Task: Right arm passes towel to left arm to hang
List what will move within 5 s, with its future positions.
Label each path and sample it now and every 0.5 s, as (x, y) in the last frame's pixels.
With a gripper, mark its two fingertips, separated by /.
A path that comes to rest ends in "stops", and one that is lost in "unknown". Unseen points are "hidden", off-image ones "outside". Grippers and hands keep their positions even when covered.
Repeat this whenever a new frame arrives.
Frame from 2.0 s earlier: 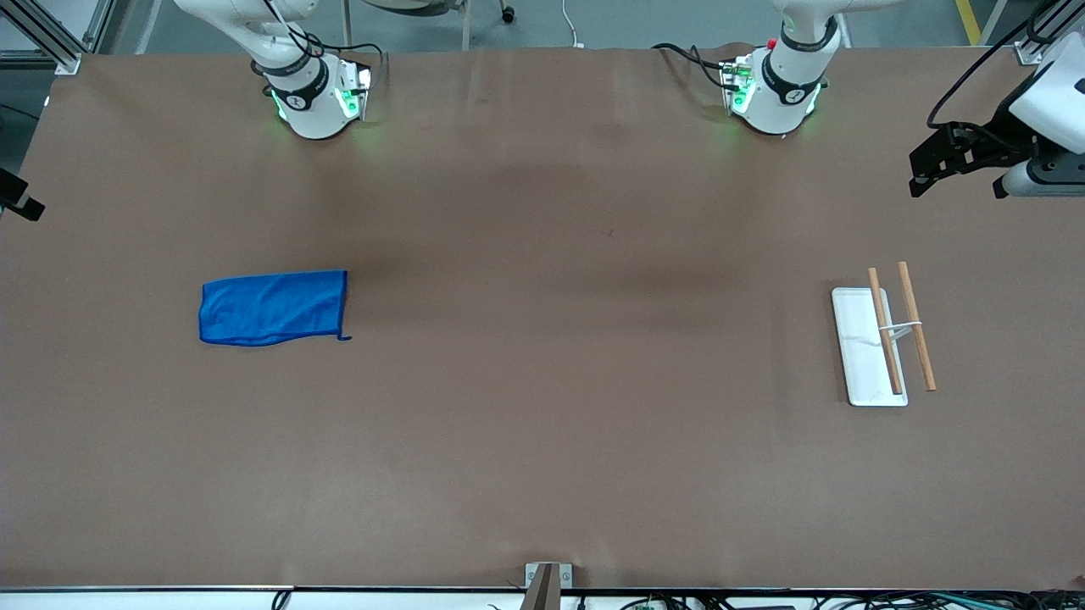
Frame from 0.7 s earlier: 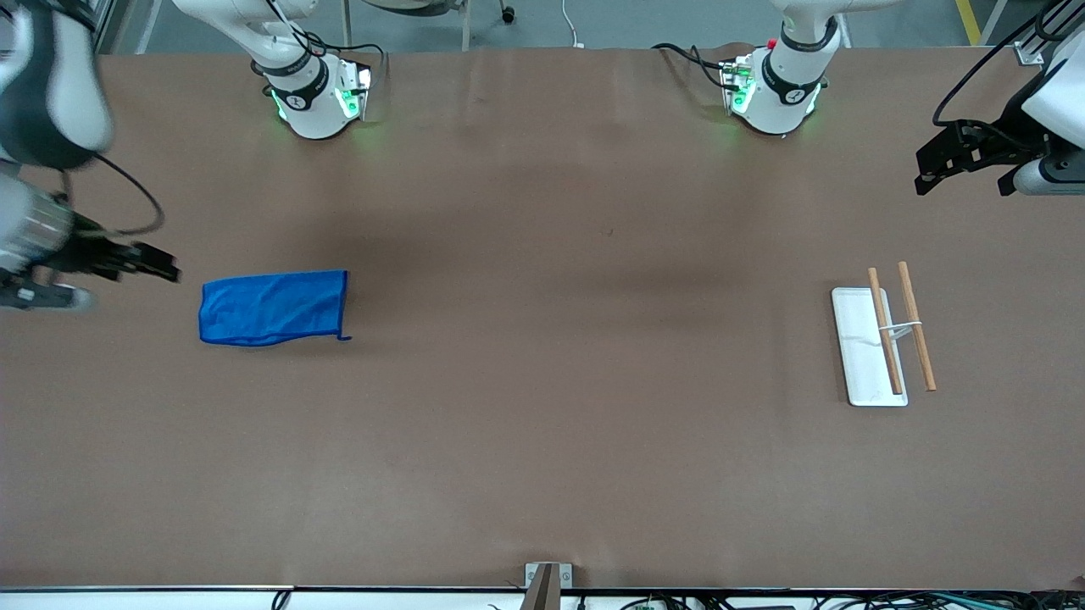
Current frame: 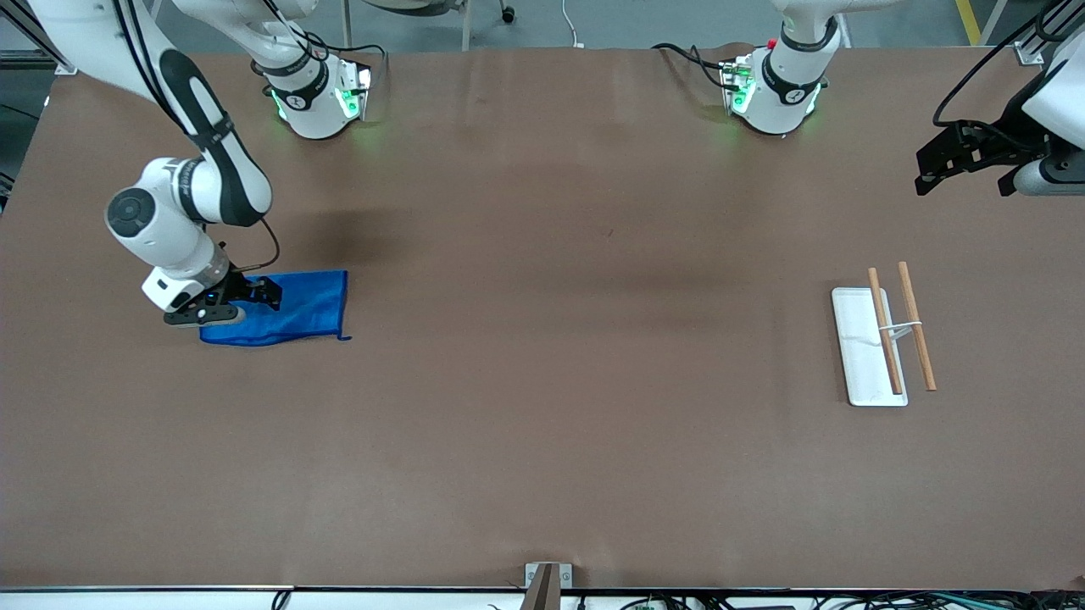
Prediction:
blue towel: (275, 307) (276, 308) (281, 308) (255, 314) (293, 322) (405, 310) (509, 281) (568, 239) (579, 228) stops
robot's left gripper: (920, 190)/(996, 191) (920, 190)/(996, 191) (920, 190)/(996, 191) (911, 192)/(978, 195) (846, 226)/(878, 239) (786, 277)/(769, 293) (711, 268)/(686, 280) (660, 271)/(633, 285) (640, 262)/(612, 275) (613, 248)/(581, 258) (630, 257)/(600, 262)
robot's right gripper: (230, 310)/(274, 306) (244, 312)/(282, 308) (261, 308)/(269, 308) (239, 307)/(245, 307) (278, 315)/(285, 314) (400, 309)/(405, 308) (502, 273)/(506, 271) (558, 230)/(560, 229) (568, 219)/(569, 218) stops

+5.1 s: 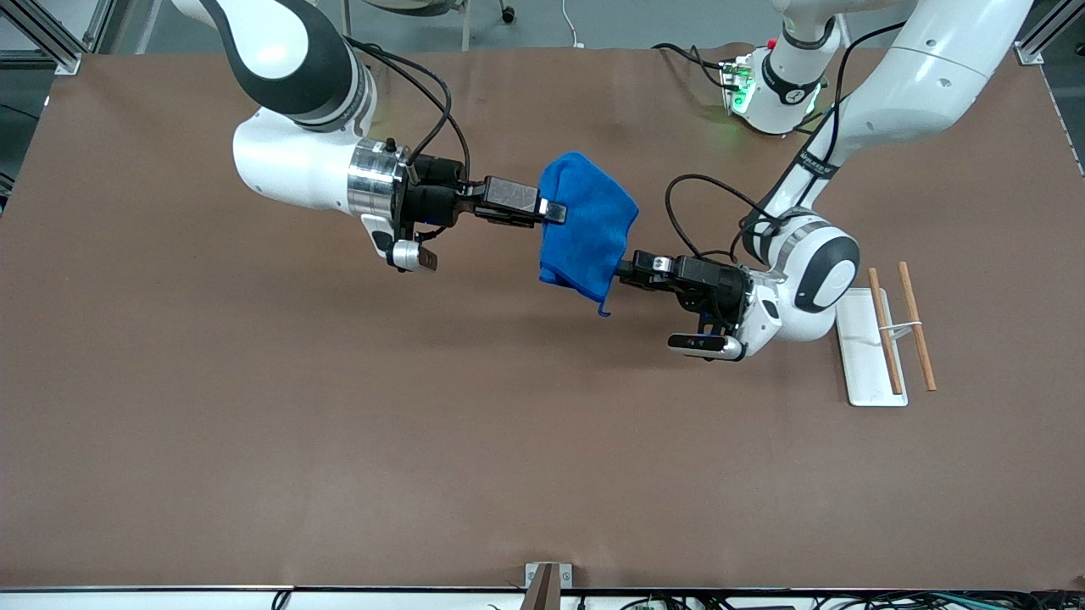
blue towel: (587, 225) (585, 223) (587, 224) (622, 260) (689, 330) (720, 335) (800, 329) (860, 331) (870, 330) (889, 330) (908, 330)
robot's left gripper: (633, 257)/(604, 262) (621, 248)/(597, 252) (608, 251)/(607, 251) (638, 277)/(637, 277) (680, 308)/(679, 308) (745, 321)/(744, 320) (833, 316)/(833, 316) (897, 315)/(898, 315) (936, 311)/(937, 310) (977, 310)/(977, 309) (990, 321)/(991, 321)
robot's right gripper: (573, 217)/(574, 215) (573, 217)/(574, 215) (573, 217)/(574, 215) (565, 227)/(569, 223) (441, 314)/(463, 306) (307, 356)/(339, 355) (176, 338)/(219, 340) (74, 285)/(132, 289) outside/(46, 231) outside/(45, 215) outside/(55, 222)

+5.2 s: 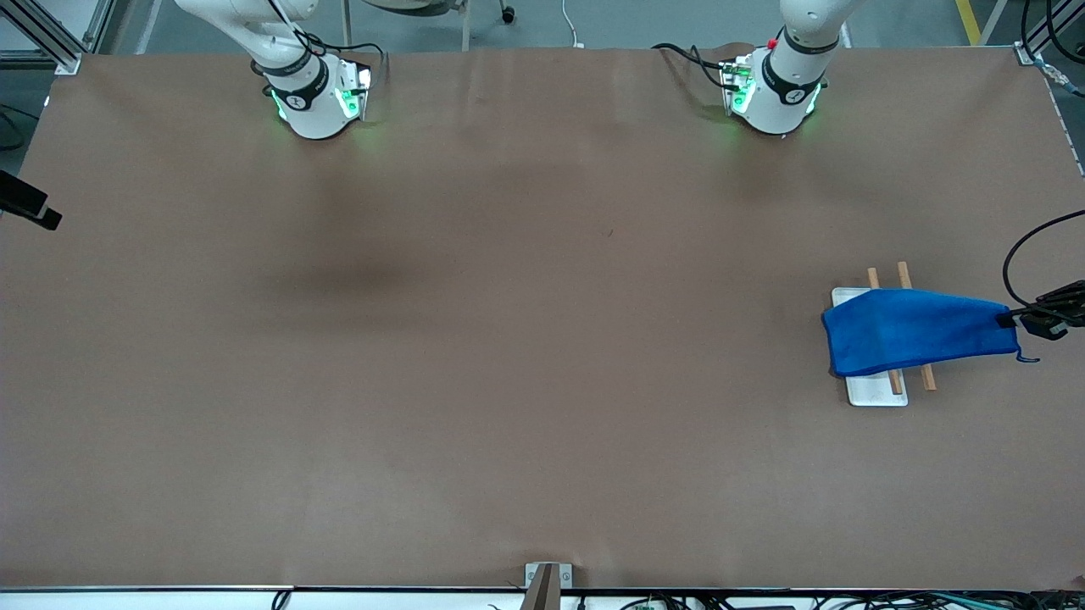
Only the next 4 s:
blue towel: (916, 330) (910, 330) (903, 330) (882, 330) stops
robot's left gripper: (1000, 322)/(1000, 321) (1009, 321)/(1009, 320) (1009, 326)/(1019, 318) (1033, 340)/(1072, 324) (991, 342)/(1041, 322) (969, 279)/(1034, 263) (963, 224)/(1038, 212) (932, 191)/(1007, 184) (912, 163)/(987, 159)

